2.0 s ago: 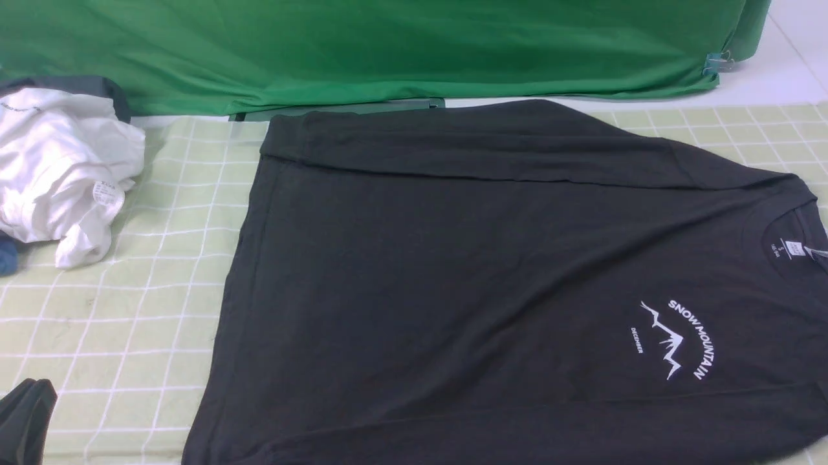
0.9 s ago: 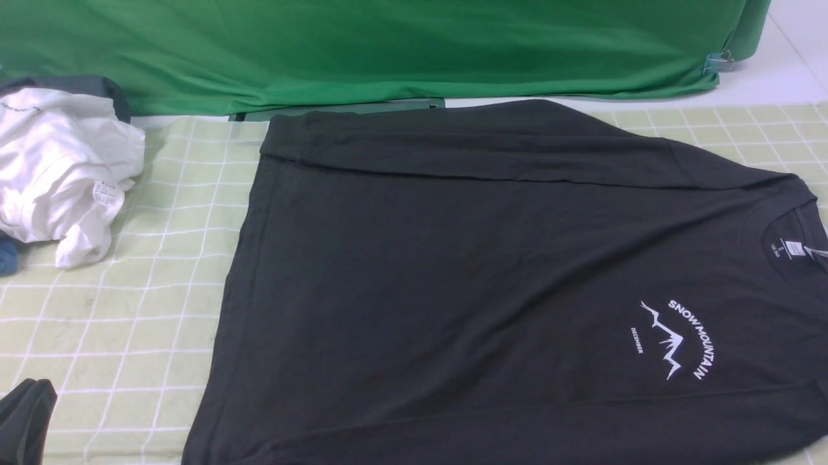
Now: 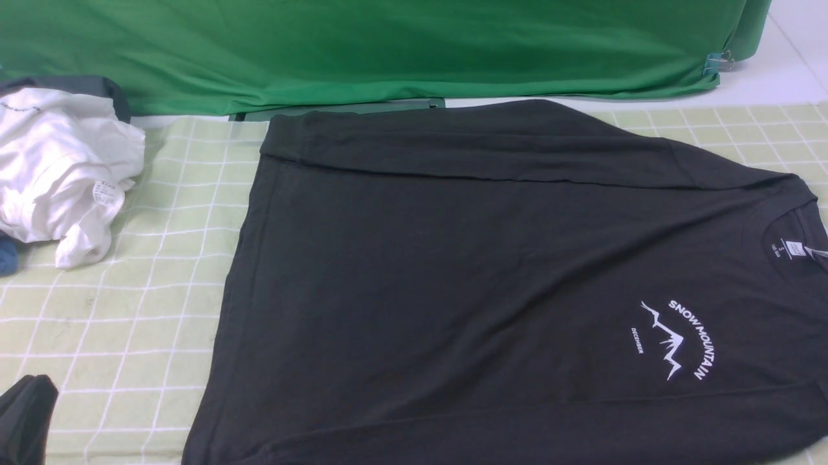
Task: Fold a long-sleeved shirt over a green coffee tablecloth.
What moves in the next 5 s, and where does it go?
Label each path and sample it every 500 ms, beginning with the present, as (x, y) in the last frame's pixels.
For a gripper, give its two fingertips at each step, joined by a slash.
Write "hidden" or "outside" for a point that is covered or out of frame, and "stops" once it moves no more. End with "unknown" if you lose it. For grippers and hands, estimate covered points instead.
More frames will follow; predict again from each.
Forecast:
black long-sleeved shirt: (515, 294) (515, 294) (515, 294) (515, 294) (515, 294) (515, 294) (515, 294) (515, 294) (512, 292) (502, 284) (502, 284)
robot's left gripper: (36, 389)/(39, 389) (45, 366)/(45, 364) outside (181, 391)/(183, 390) outside outside outside/(247, 461) (236, 454)/(239, 453) (245, 253)/(248, 252) (258, 167)/(260, 166) (259, 176)/(270, 171)

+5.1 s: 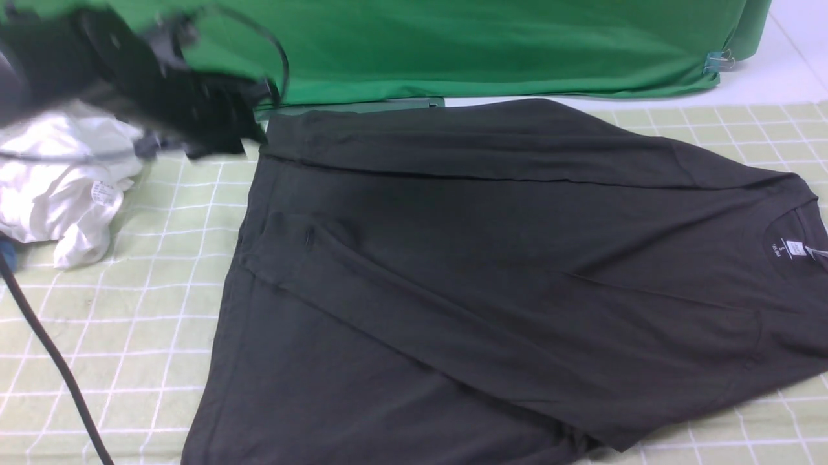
robot's left gripper: (243, 145)/(263, 136) (269, 127)/(295, 106) (294, 171)/(309, 155) (284, 148)/(297, 130) (288, 162)/(300, 143) (299, 136)/(300, 135) (284, 63)/(286, 61) (262, 273)/(264, 272) (212, 265)/(250, 255) (145, 442)/(206, 430) outside

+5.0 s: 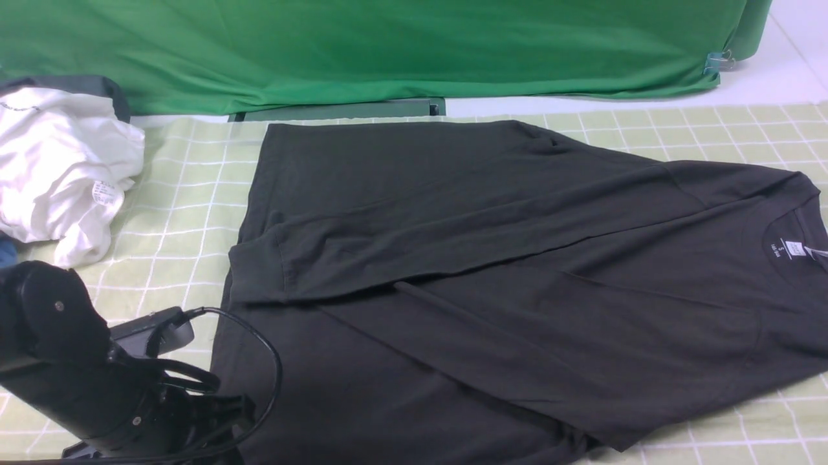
black long-sleeved shirt: (501, 292) (501, 292) (501, 292) (502, 296) (503, 300) (508, 332) (515, 292) (517, 261) (519, 234) (516, 228) (512, 222)
robot's left gripper: outside (210, 459)/(212, 459) (192, 455)/(194, 455) (193, 446)/(195, 446) (181, 450)/(183, 450) outside (195, 337)/(198, 337) (262, 185)/(263, 184) (270, 162)/(271, 161) (253, 154)/(254, 153) (242, 148)/(259, 139)
robot's right gripper: outside (810, 291)/outside (641, 458)/(659, 418) (610, 460)/(620, 433) (635, 458)/(636, 453) outside (632, 339)/(635, 335) (604, 211)/(607, 209) (573, 160)/(576, 158) (552, 160)/(555, 157) (535, 150)/(561, 128)

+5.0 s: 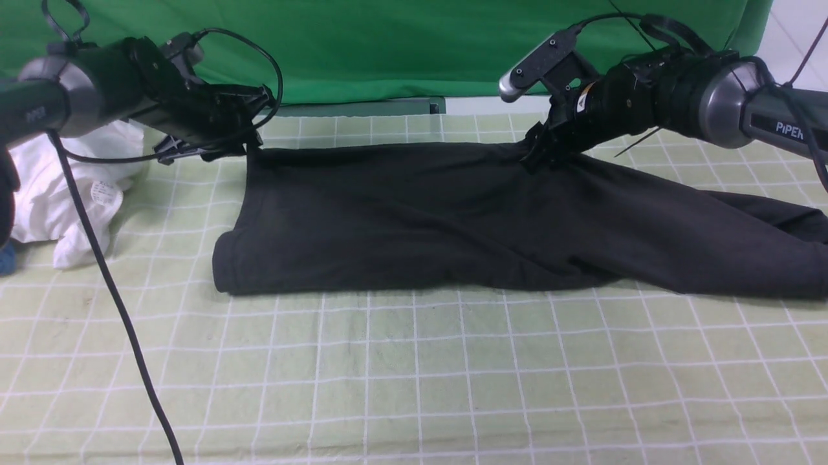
black long-sleeved shirt: (512, 222) (512, 221) (512, 221) (513, 221) (514, 218) (515, 219) (516, 222) (516, 222) (539, 228) (497, 226) (451, 224)
robot's left gripper: (244, 148)/(258, 140) (191, 66)/(234, 45) (226, 118)/(227, 118) (227, 113)/(228, 113) (237, 116)/(238, 116) (237, 121)/(238, 121) (238, 123)/(239, 123) (237, 112)/(239, 112) (236, 110)/(237, 110) (225, 82)/(227, 81) (223, 83)/(224, 83)
robot's right gripper: (534, 149)/(560, 128) (650, 40)/(651, 39) (826, 177)/outside (793, 266)/outside outside (824, 219)/outside outside (798, 249)/outside outside (802, 107)/(806, 107) (399, 128)/(405, 129)

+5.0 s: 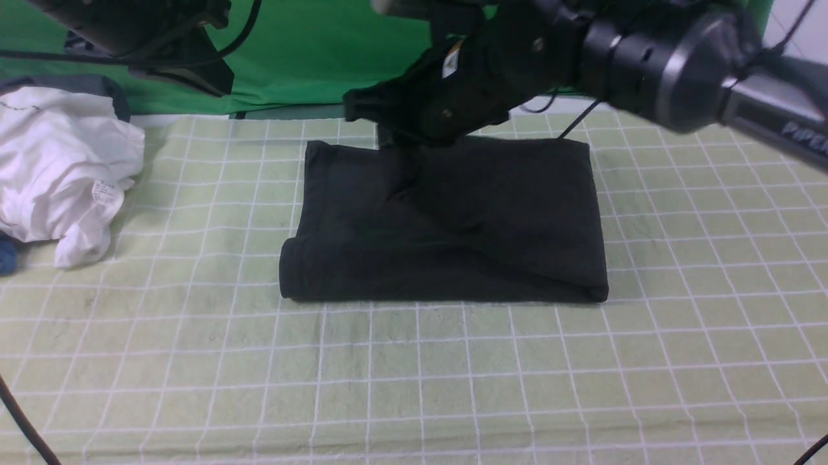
black long-sleeved shirt: (448, 223) (448, 225) (448, 225) (448, 226) (448, 227) (455, 251) (468, 296) (472, 305) stops
robot's left gripper: (223, 83)/(224, 83) (212, 82)/(213, 82) (232, 204)/(234, 204) (257, 261)/(291, 255) (291, 288)/(318, 284) (309, 313)/(314, 313) (308, 375)/(313, 375) (269, 334)/(310, 333) (283, 263)/(332, 259) (292, 253)/(303, 253) (296, 253)/(298, 253)
robot's right gripper: (380, 132)/(388, 132) (337, 195)/(372, 193) (583, 212)/(629, 202) (584, 300)/(626, 289) (584, 296)/(603, 289) (630, 327)/(633, 326) (649, 390)/(663, 384) (650, 313)/(687, 297) outside outside outside

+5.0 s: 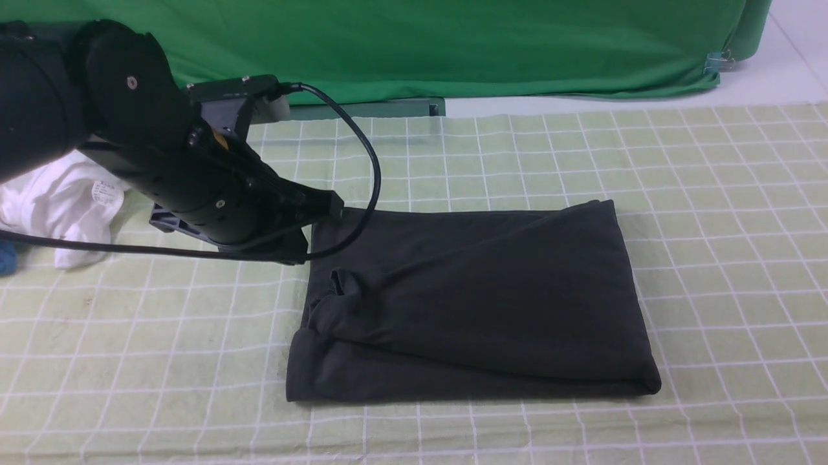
robot's left gripper: (296, 253)/(298, 253) (296, 239)/(298, 239) (297, 227)/(299, 227) (294, 225)/(296, 225) (271, 232)/(273, 232) (170, 177)/(172, 178) (58, 219)/(61, 220) (54, 227)/(56, 228) (120, 307)/(122, 308) (19, 313)/(21, 314) (34, 380)/(36, 381)

